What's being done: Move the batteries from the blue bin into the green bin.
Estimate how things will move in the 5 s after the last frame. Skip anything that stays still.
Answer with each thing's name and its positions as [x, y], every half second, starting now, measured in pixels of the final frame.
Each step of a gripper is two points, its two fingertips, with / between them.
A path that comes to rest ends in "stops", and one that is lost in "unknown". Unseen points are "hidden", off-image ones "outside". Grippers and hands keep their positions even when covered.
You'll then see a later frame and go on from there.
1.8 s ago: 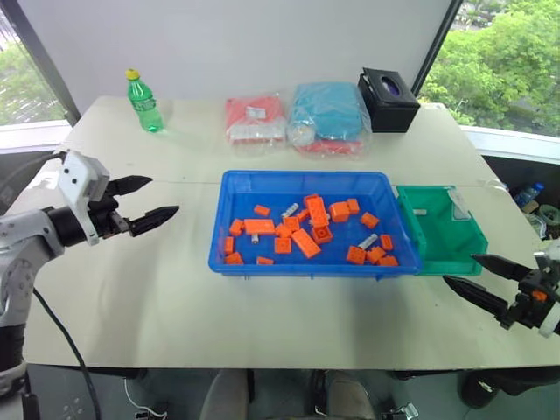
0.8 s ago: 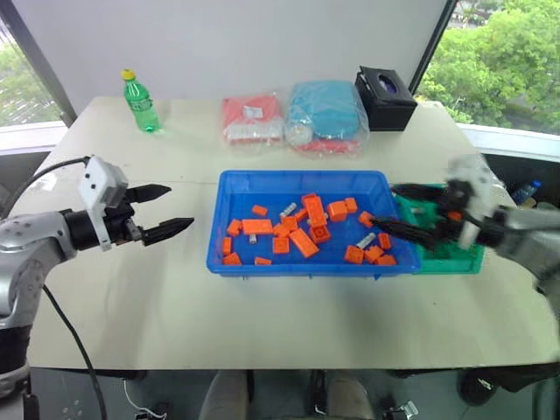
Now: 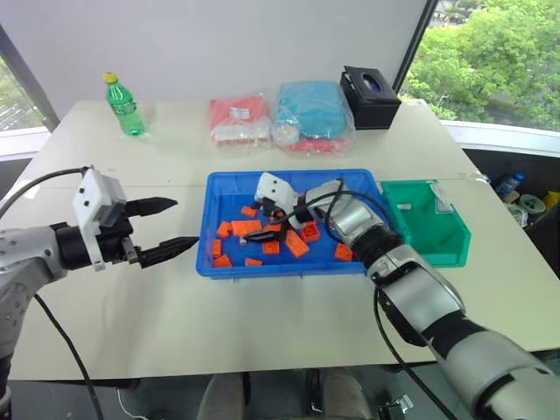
grey battery: [242, 238] [237, 237] [233, 237] [228, 236] [227, 235] [226, 234] [225, 232] [226, 225] [229, 221] stops
small orange block: [224, 229] [224, 230] [221, 231] [218, 232] [217, 232] [218, 232] [217, 231] [217, 234] [217, 235] [216, 236] [213, 239]
left gripper: [178, 203]/[200, 238] [179, 199]/[200, 234] [179, 200]/[198, 236] [179, 202]/[195, 237] [179, 200]/[195, 235] [178, 197]/[195, 232] [178, 191]/[195, 227] [181, 192]/[197, 228] [179, 191]/[194, 226] [175, 190]/[190, 225] [172, 192]/[188, 227]
right gripper: [242, 238]/[251, 207] [245, 229]/[248, 216] [236, 240]/[244, 223] [227, 251]/[240, 230] [222, 251]/[235, 228] [219, 246]/[230, 220] [217, 243]/[227, 220] [226, 237]/[230, 220] [229, 232]/[233, 214] [225, 230]/[231, 209] [216, 232]/[227, 207]

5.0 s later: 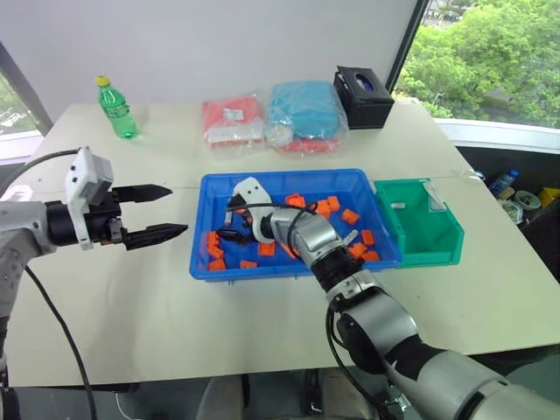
grey battery: [228, 218] [230, 215] [229, 216] [223, 213] [272, 195] [324, 203] [373, 219] [423, 234] stops
left gripper: [172, 192]/[188, 227] [172, 190]/[188, 226] [174, 188]/[189, 224] [177, 188]/[193, 224] [205, 191]/[218, 229] [214, 190]/[228, 228] [217, 189]/[232, 226] [220, 187]/[236, 224] [219, 184]/[236, 221] [219, 181]/[236, 218] [219, 178]/[237, 214]
right gripper: [216, 232]/[227, 207] [216, 226]/[226, 202] [216, 226]/[221, 205] [221, 221]/[220, 209] [275, 204]/[279, 197] [279, 204]/[288, 193] [268, 208]/[282, 191] [257, 213]/[275, 189] [257, 215]/[272, 194] [260, 218]/[274, 200] [263, 221]/[277, 206]

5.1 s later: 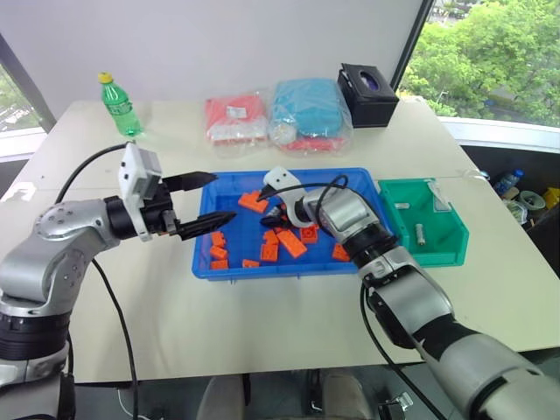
grey battery: [420, 234] [422, 234] [419, 234] hidden hidden hidden hidden [432, 236] stops
grey battery: [274, 213] hidden hidden hidden hidden hidden hidden [412, 232] stops
long orange block: hidden hidden [310, 213] [313, 213] [314, 213] [312, 214] hidden hidden hidden hidden [295, 219]
small orange block: hidden hidden [289, 213] [292, 213] [293, 213] [291, 213] hidden hidden [278, 199] stops
left gripper: [218, 177]/[236, 213] [230, 177]/[247, 212] [244, 178]/[259, 213] [246, 179]/[260, 216] [245, 180]/[259, 218] [243, 179]/[258, 218] [244, 175]/[260, 214] [245, 169]/[262, 208] stops
right gripper: [261, 222]/[276, 207] [344, 207]/[354, 199] [411, 213]/[418, 208] [337, 202]/[363, 196] [321, 211]/[336, 209] [303, 206]/[313, 206] [274, 204]/[283, 202] [251, 215]/[258, 205] [265, 215]/[272, 192] [268, 213]/[278, 194] [271, 211]/[284, 197]

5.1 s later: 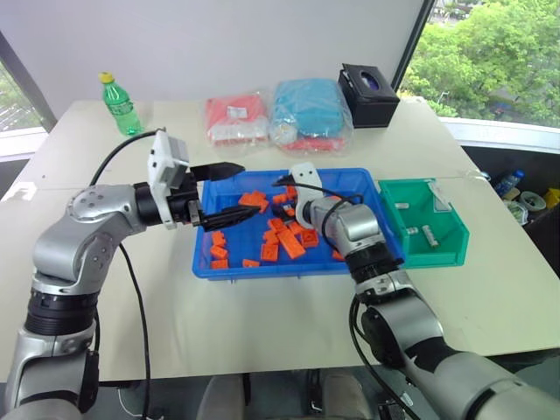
grey battery: hidden hidden [382, 173] hidden hidden hidden hidden hidden hidden [422, 250] [429, 255]
grey battery: hidden hidden [357, 238] [357, 238] [360, 239] [361, 239] [358, 237] hidden [363, 198] [431, 231] [421, 239]
left gripper: [245, 168]/[261, 207] [243, 166]/[259, 204] [248, 166]/[262, 205] [255, 169]/[269, 208] [261, 171]/[275, 212] [269, 174]/[281, 216] [270, 172]/[283, 214] [270, 169]/[283, 211] [271, 163]/[284, 206] [282, 164]/[293, 207] [266, 167]/[274, 212]
right gripper: [272, 209]/[284, 197] [274, 207]/[281, 201] [347, 164]/[353, 160] [374, 182]/[385, 180] [352, 204]/[374, 204] [337, 226]/[366, 225] [332, 224]/[359, 224] [336, 234]/[344, 228] [359, 197]/[366, 191] [430, 214]/[439, 210] [435, 193]/[463, 176]

